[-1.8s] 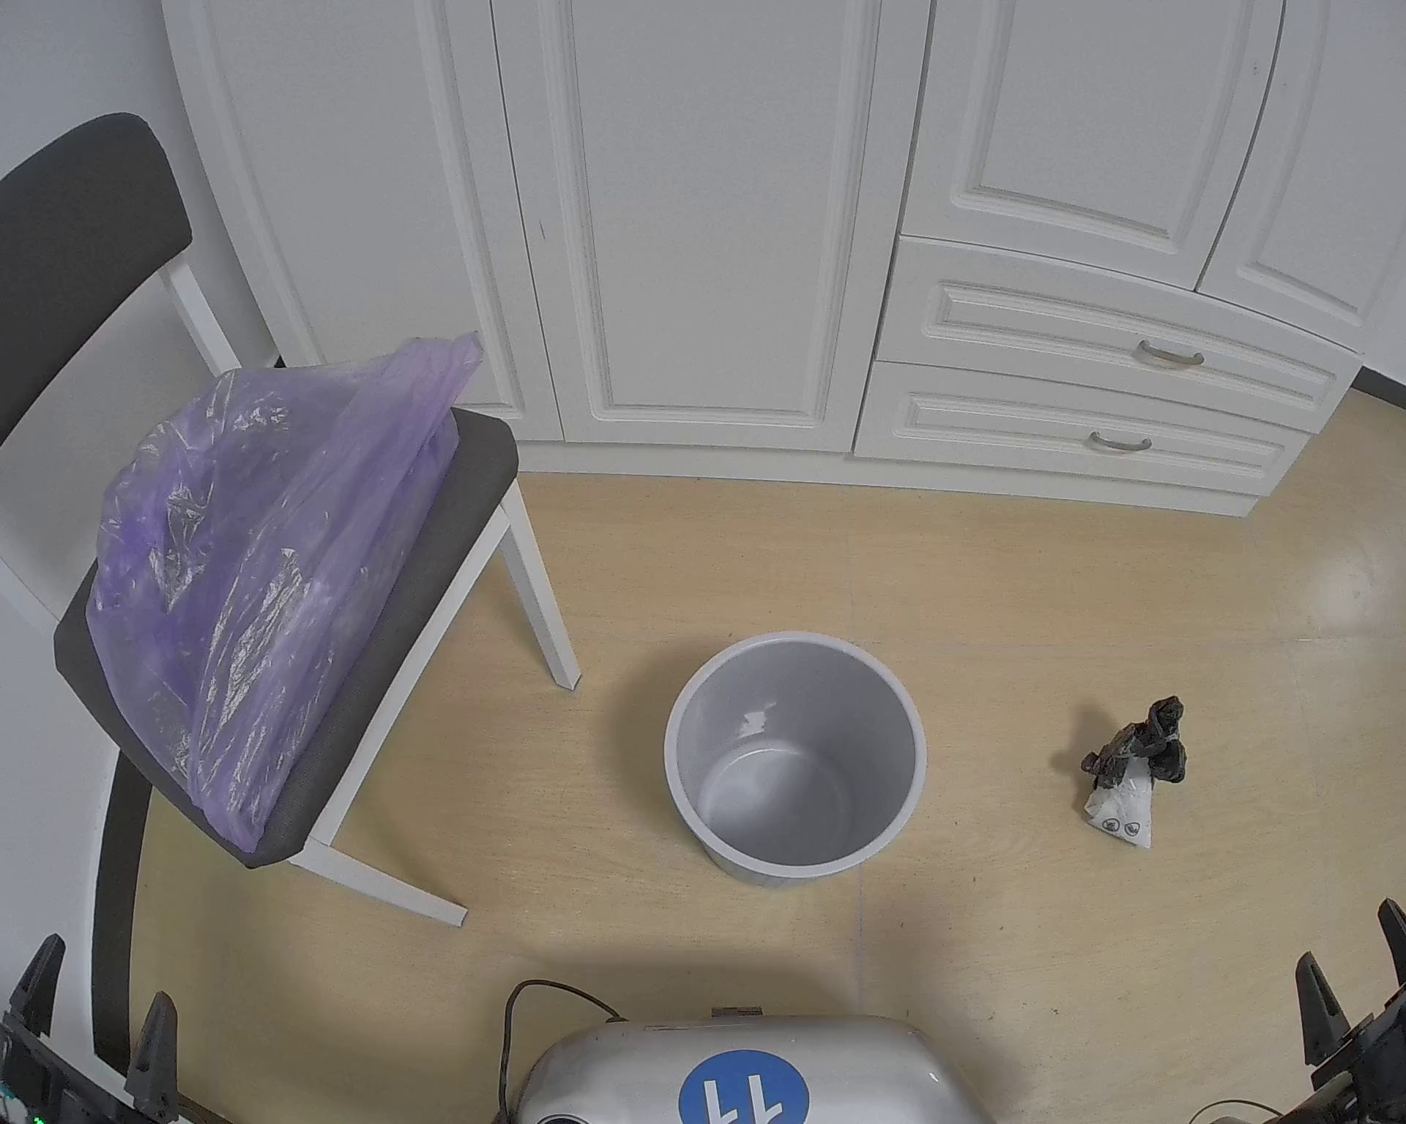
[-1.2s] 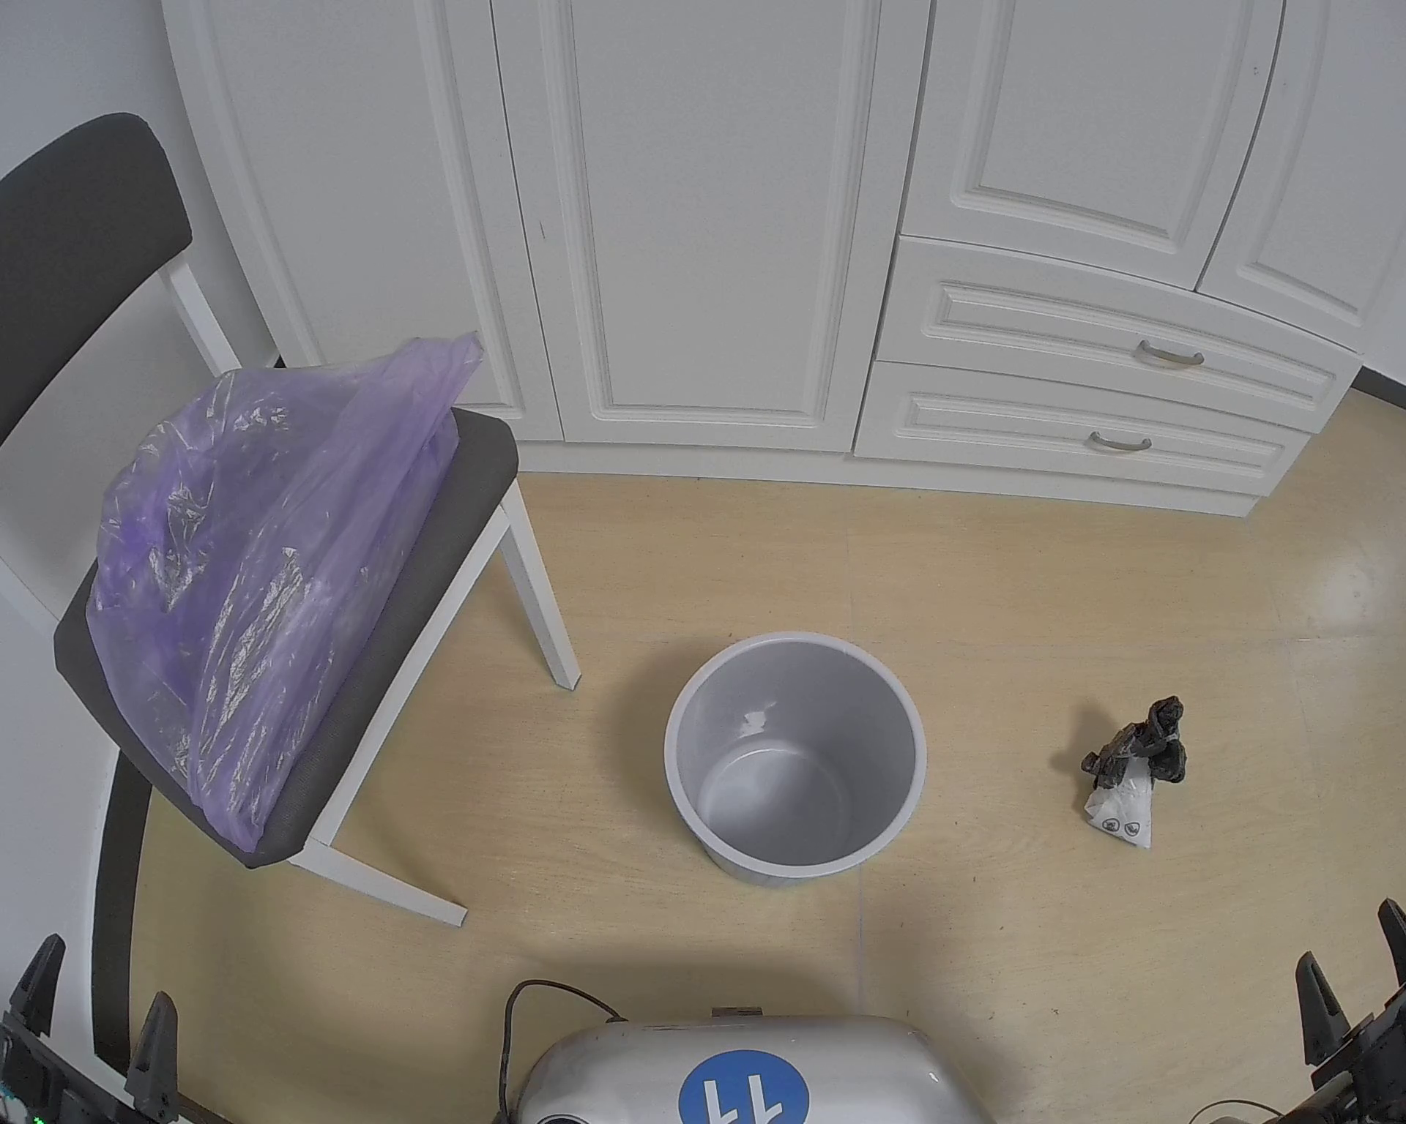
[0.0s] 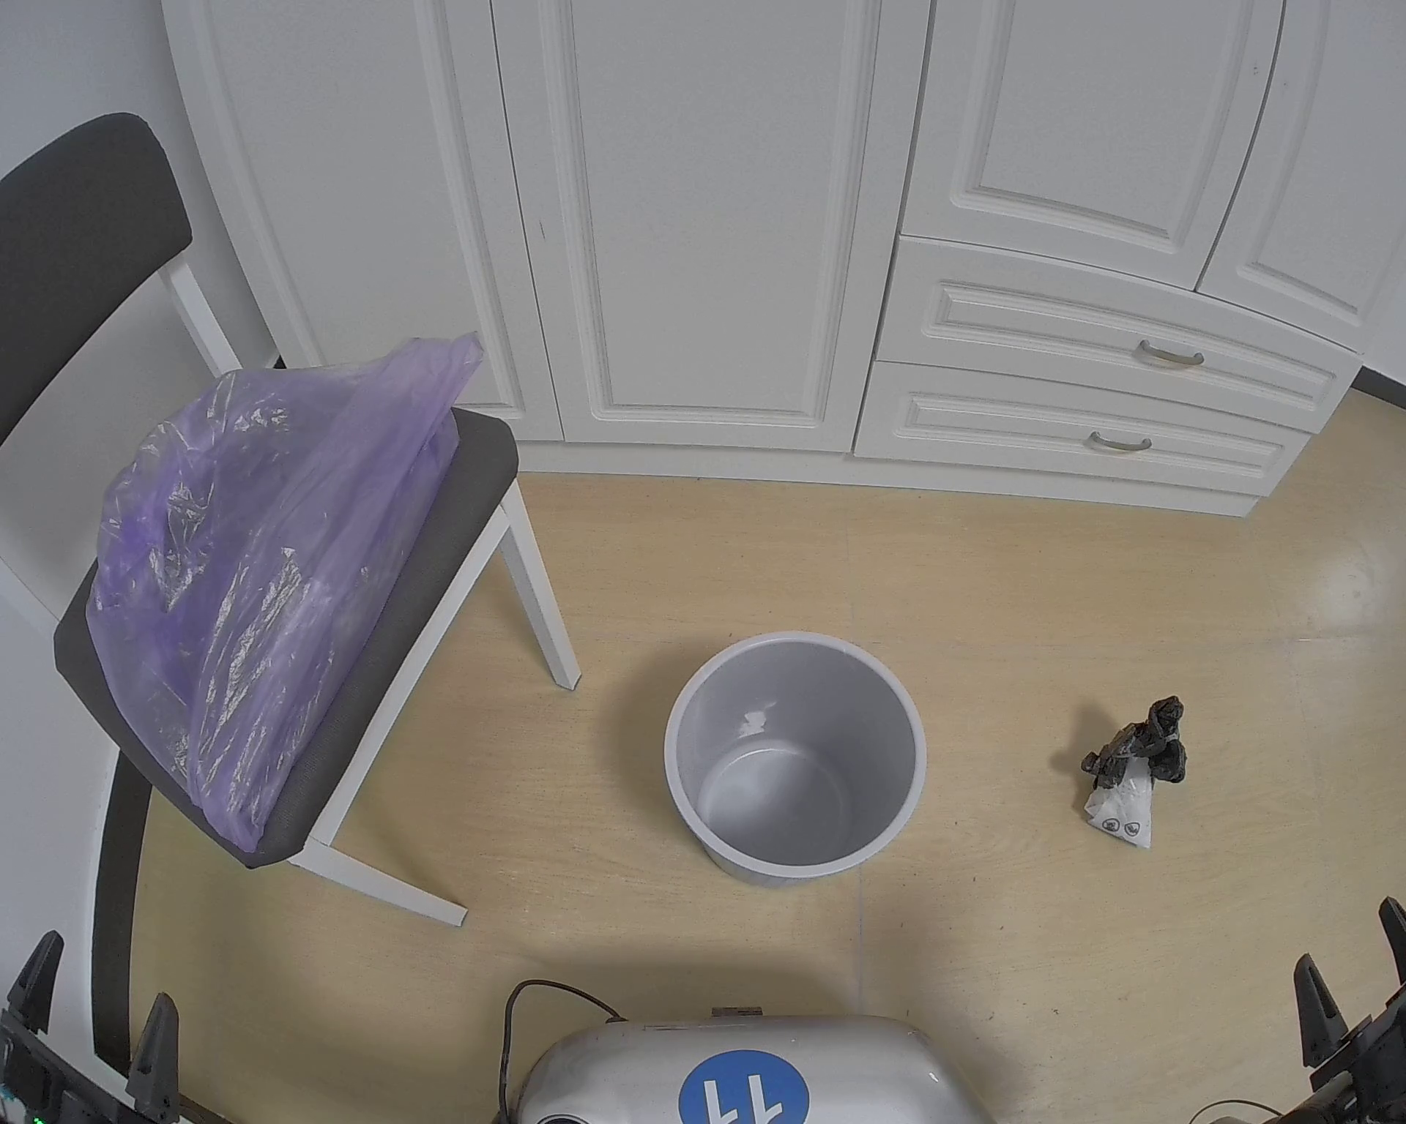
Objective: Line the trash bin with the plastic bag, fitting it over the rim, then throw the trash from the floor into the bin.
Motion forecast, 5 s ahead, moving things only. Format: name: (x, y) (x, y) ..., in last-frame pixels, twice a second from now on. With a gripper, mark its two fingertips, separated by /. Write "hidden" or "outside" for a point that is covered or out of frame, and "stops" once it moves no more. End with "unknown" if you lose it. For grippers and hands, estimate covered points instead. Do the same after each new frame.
robot's left gripper: (64, 943)/(169, 1001) (60, 943)/(164, 997) (58, 946)/(155, 989) (47, 933)/(144, 979) outside/(46, 918) outside outside/(13, 701) (16, 635)/(105, 640) (55, 566)/(174, 578) (102, 549)/(230, 604) (114, 579)/(236, 679)
robot's right gripper: (1304, 960)/(1384, 907) (1305, 960)/(1384, 906) (1308, 956)/(1384, 907) (1307, 957)/(1385, 906) (1357, 914)/outside outside outside (1338, 501)/(1404, 534) (1267, 539)/(1353, 557) (1259, 554)/(1355, 553) (1244, 616)/(1346, 581)

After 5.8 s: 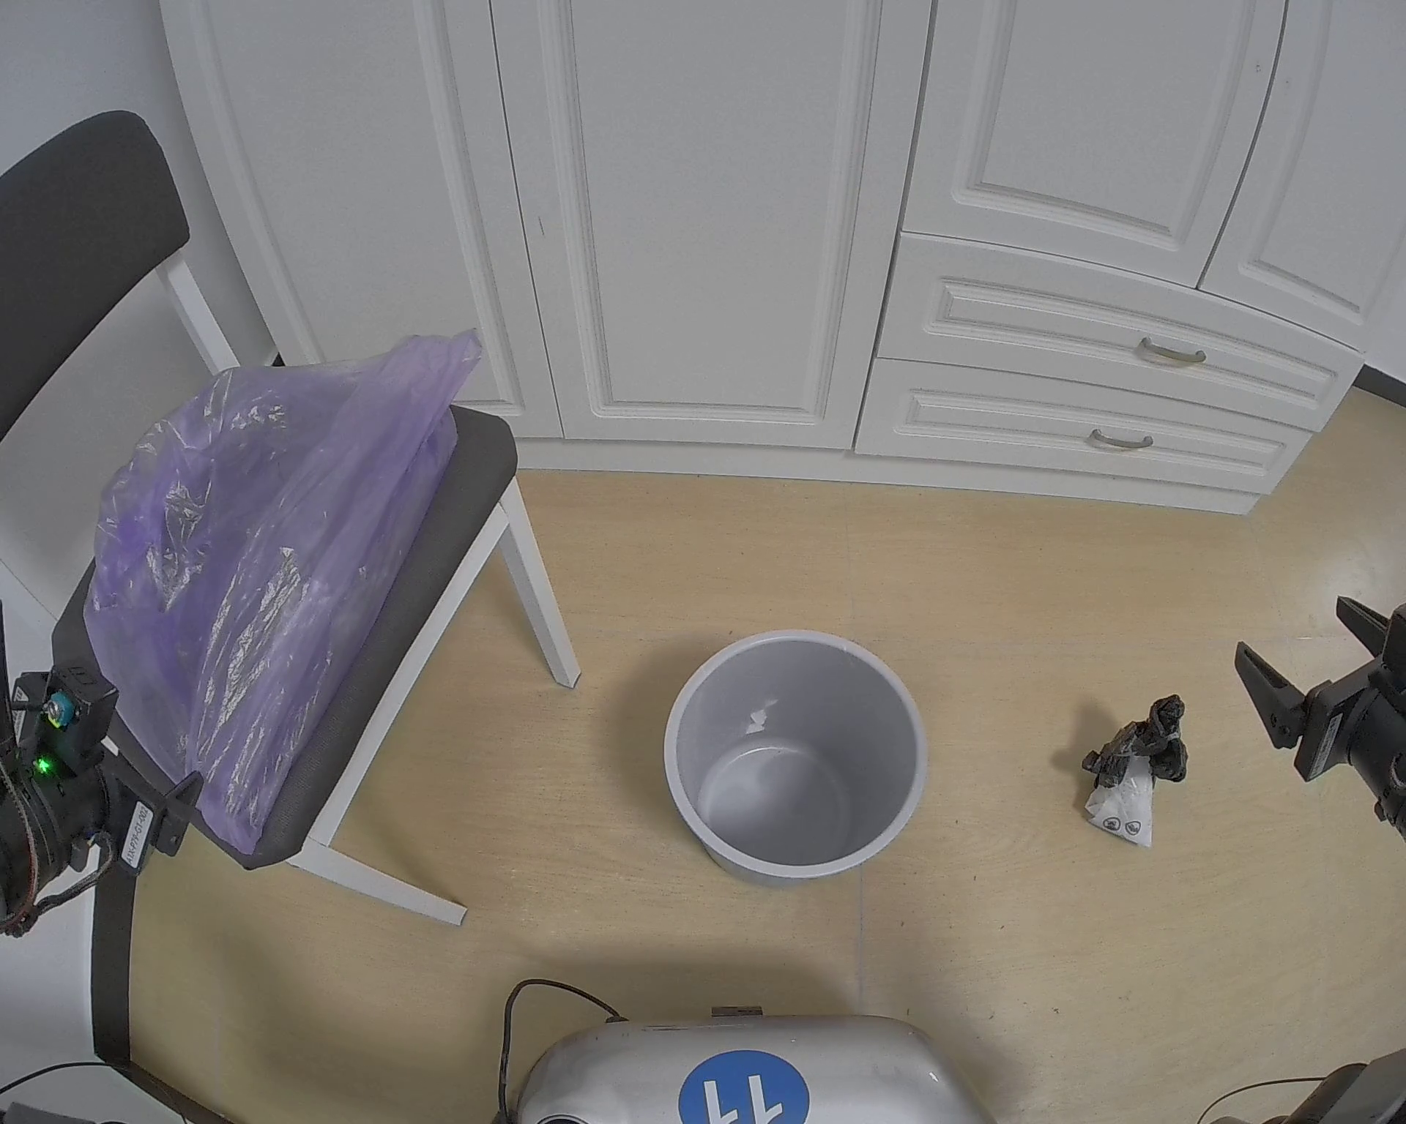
purple plastic bag: (268, 562) (269, 561) (270, 560) (270, 557) (269, 552) (268, 547) (268, 538) (268, 529) (317, 552) (367, 575) (424, 604)
robot's left gripper: (89, 692)/(196, 784) (97, 652)/(203, 750) (168, 615)/(276, 736) (154, 676)/(254, 793) (122, 665)/(222, 776) (106, 659)/(209, 758) (157, 701)/(169, 712) (174, 699)/(180, 704) (199, 668)/(206, 673) (247, 625)/(255, 631) (369, 657)/(378, 663)

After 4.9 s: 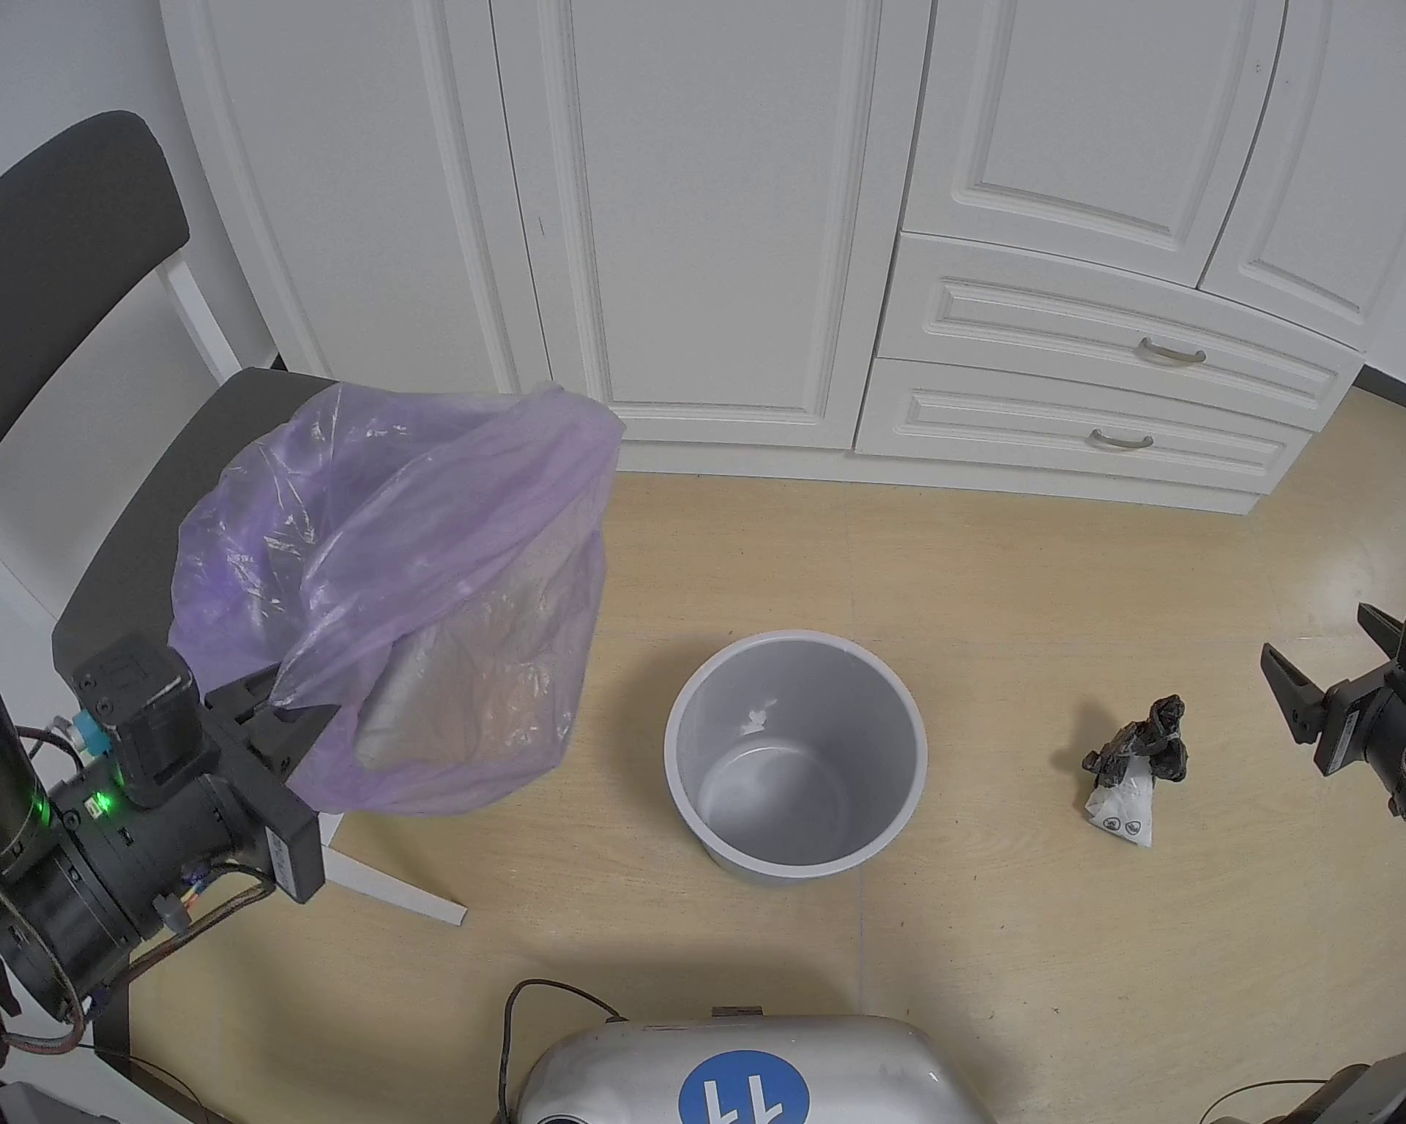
purple plastic bag: (406, 593) (492, 650) (624, 779) (694, 869) (696, 900) (688, 898) (681, 869) (698, 866) (714, 875) (668, 881) (664, 870)
robot's left gripper: (348, 666)/(357, 673) (504, 746)/(513, 755) (568, 761)/(578, 772) (539, 720)/(550, 731) (551, 728)/(562, 739) (552, 723)/(563, 734) (537, 732)/(548, 747) (537, 845)/(547, 865) (581, 854)/(591, 873) (539, 760)/(550, 782) (541, 816)/(553, 846)
robot's right gripper: (1269, 651)/(1360, 612) (1261, 657)/(1353, 616) (1228, 663)/(1321, 613) (1201, 665)/(1296, 606) (1171, 581)/(1275, 566) (1065, 685)/(1184, 648) (1018, 828)/(1125, 761) (1029, 777)/(1133, 726) (1030, 810)/(1126, 747) (995, 882)/(1090, 812) (961, 854)/(1056, 807)

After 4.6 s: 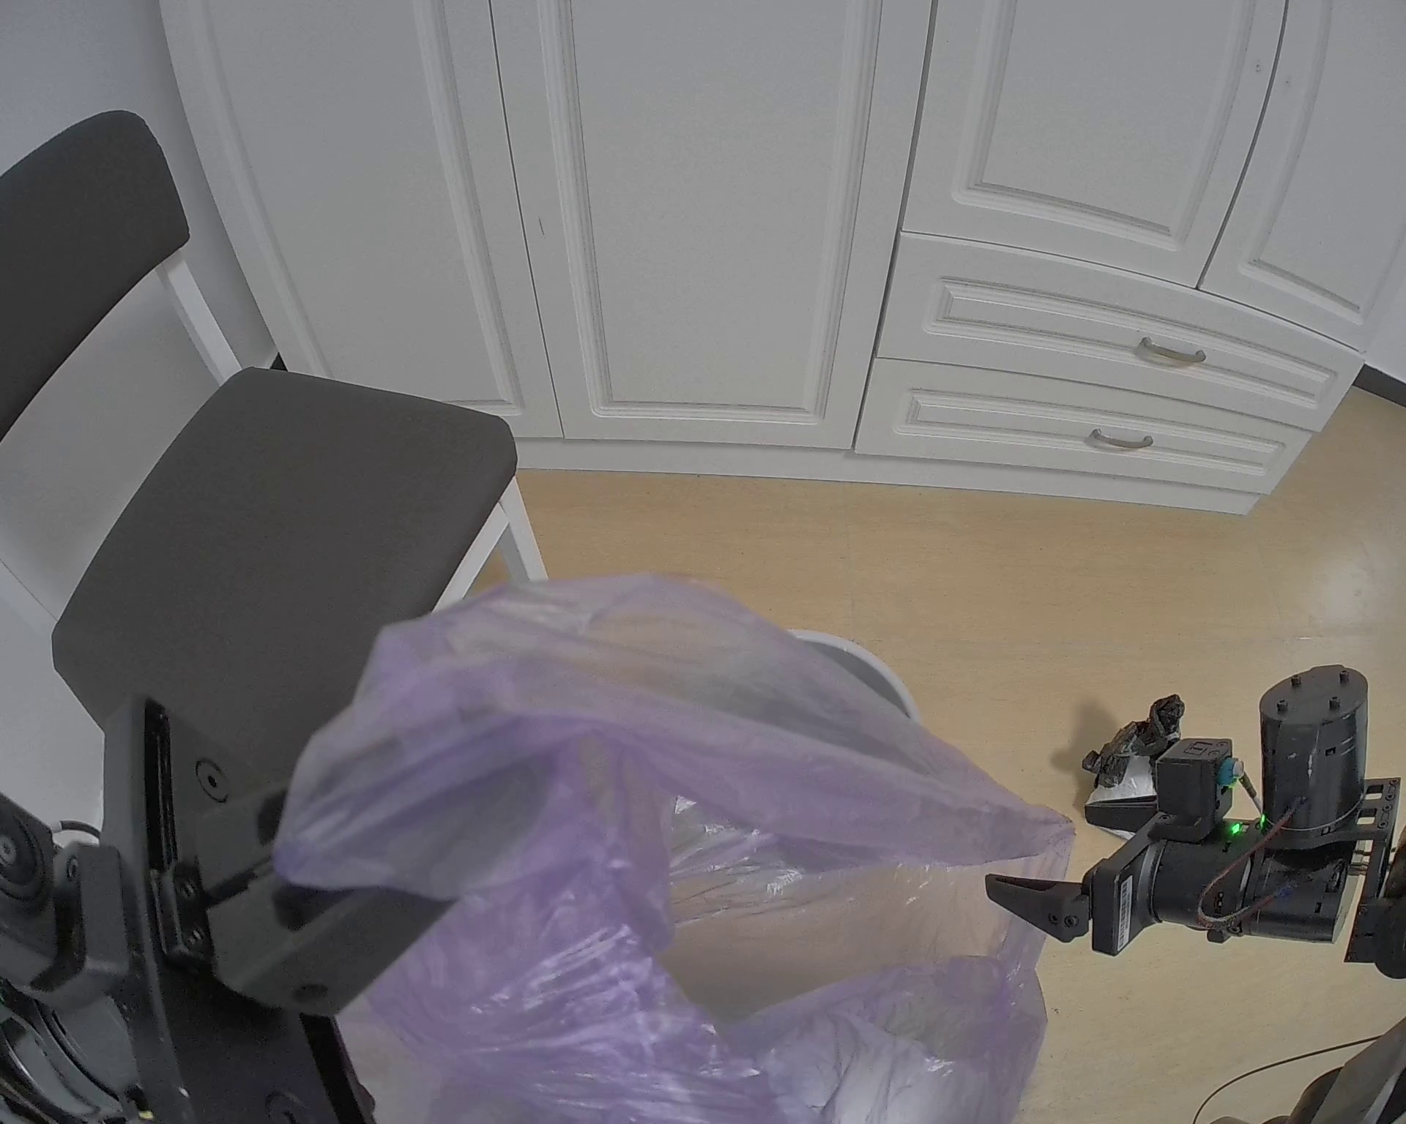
purple plastic bag: (659, 883) (666, 867) (677, 880) (671, 893) (667, 896) (669, 899) (693, 897) (779, 875) (842, 838) (882, 780) (912, 718)
robot's left gripper: (531, 756)/(542, 780) (546, 829)/(558, 858) (561, 887)/(573, 916) (569, 894)/(581, 922) (569, 886)/(581, 915) (568, 885)/(580, 914) (583, 903)/(595, 931) (667, 916)/(678, 938) (696, 781)/(708, 795) (679, 715)/(689, 721) (643, 619)/(651, 621)
robot's right gripper: (993, 883)/(1088, 814) (949, 826)/(1043, 784) (952, 813)/(1045, 771) (990, 807)/(1029, 786) (1002, 812)/(1008, 808) (930, 867)/(1024, 810) (985, 815)/(990, 812) (1027, 748)/(1033, 746) (1084, 736)/(1090, 735) (1138, 616)/(1143, 616) (1155, 629)/(1160, 628)

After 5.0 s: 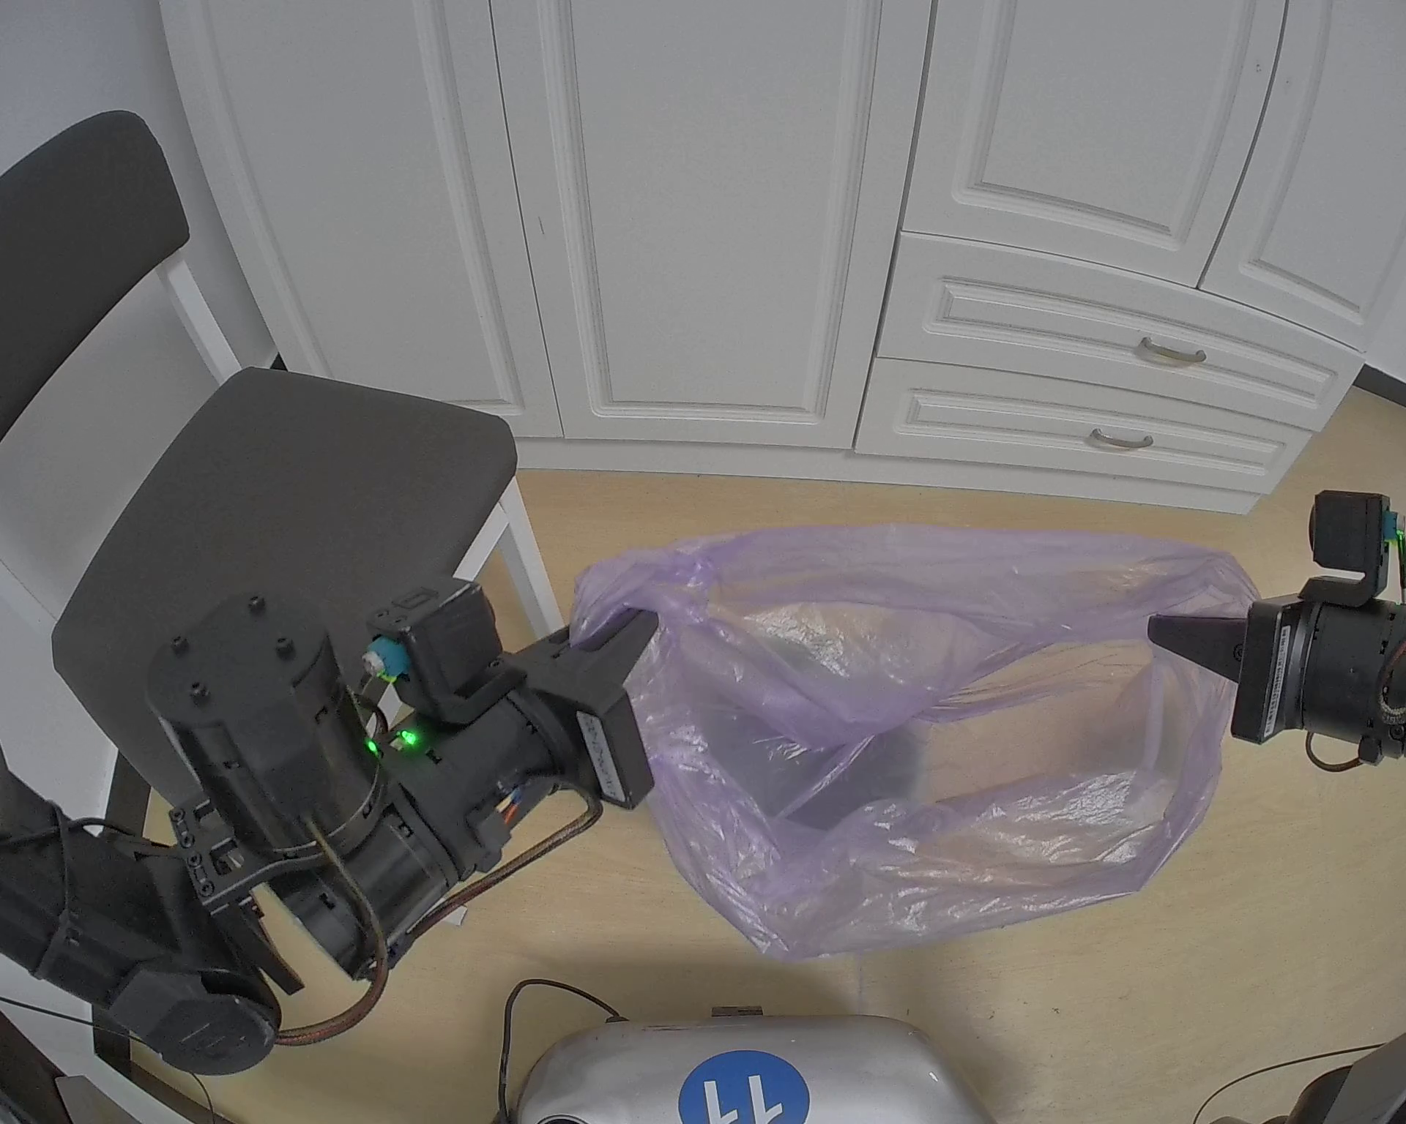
purple plastic bag: (912, 718) (897, 695) (870, 683) (870, 722) (861, 751) (861, 747) (861, 744) (863, 749) (857, 740) (853, 733) (851, 725)
robot's left gripper: (643, 619)/(651, 621) (669, 583)/(678, 583) (662, 598)/(671, 598) (656, 630)/(664, 631) (659, 655)/(666, 657) (636, 671)/(643, 673) (624, 679)/(632, 681) (618, 698)/(625, 701) (595, 694)/(602, 697) (587, 693)/(595, 696) (569, 687)/(576, 690)
robot's right gripper: (1155, 629)/(1160, 628) (1138, 573)/(1144, 573) (1077, 572)/(1083, 570) (1075, 627)/(1081, 624) (1053, 651)/(1058, 649) (1075, 652)/(1080, 651) (1088, 650)/(1093, 648) (1102, 653)/(1107, 651) (1113, 656)/(1118, 654) (1118, 657)/(1123, 654) (1131, 653)/(1136, 651)

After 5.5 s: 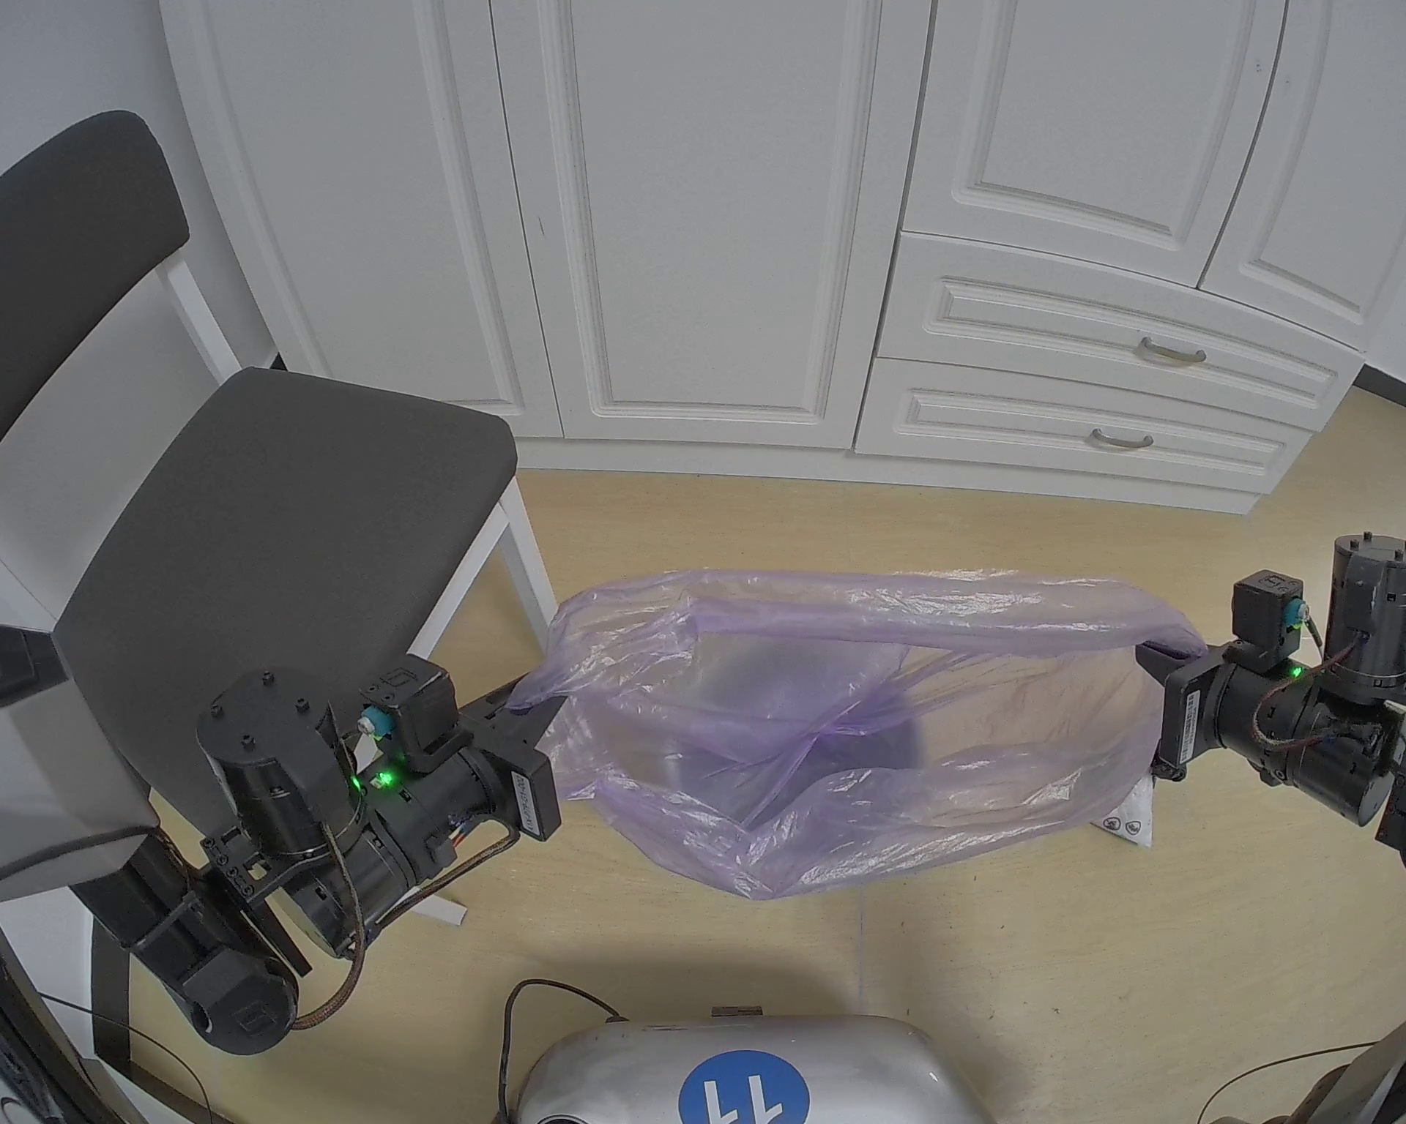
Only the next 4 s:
purple plastic bag: (848, 718) (846, 719) (834, 749) (829, 774) (831, 771) (830, 763) (835, 741) (856, 714) (855, 708)
robot's left gripper: (558, 684)/(565, 687) (544, 681)/(551, 684) (528, 717)/(534, 721) (521, 715)/(527, 719) (509, 711)/(515, 715) (503, 706)/(509, 710) (537, 649)/(543, 653) (650, 641)/(657, 646) (656, 609)/(664, 612)
robot's right gripper: (1140, 650)/(1146, 647) (1160, 647)/(1165, 644) (1167, 680)/(1172, 676) (1188, 695)/(1192, 691) (1198, 693)/(1203, 689) (1204, 687)/(1208, 683) (1176, 635)/(1181, 630) (1081, 607)/(1086, 602) (1047, 603)/(1053, 601)

